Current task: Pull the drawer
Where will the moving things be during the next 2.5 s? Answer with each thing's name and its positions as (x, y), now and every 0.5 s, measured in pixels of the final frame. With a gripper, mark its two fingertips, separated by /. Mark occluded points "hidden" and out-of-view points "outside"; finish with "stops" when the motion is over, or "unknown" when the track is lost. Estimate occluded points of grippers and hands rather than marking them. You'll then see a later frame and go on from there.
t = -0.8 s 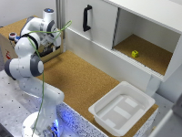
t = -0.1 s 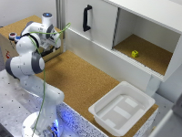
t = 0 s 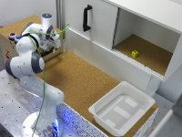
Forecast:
gripper: (54, 49)/(46, 44) (54, 52)/(46, 47) (54, 53)/(48, 48) (54, 54)/(48, 48) (53, 53)/(49, 49) (52, 52)/(50, 50)

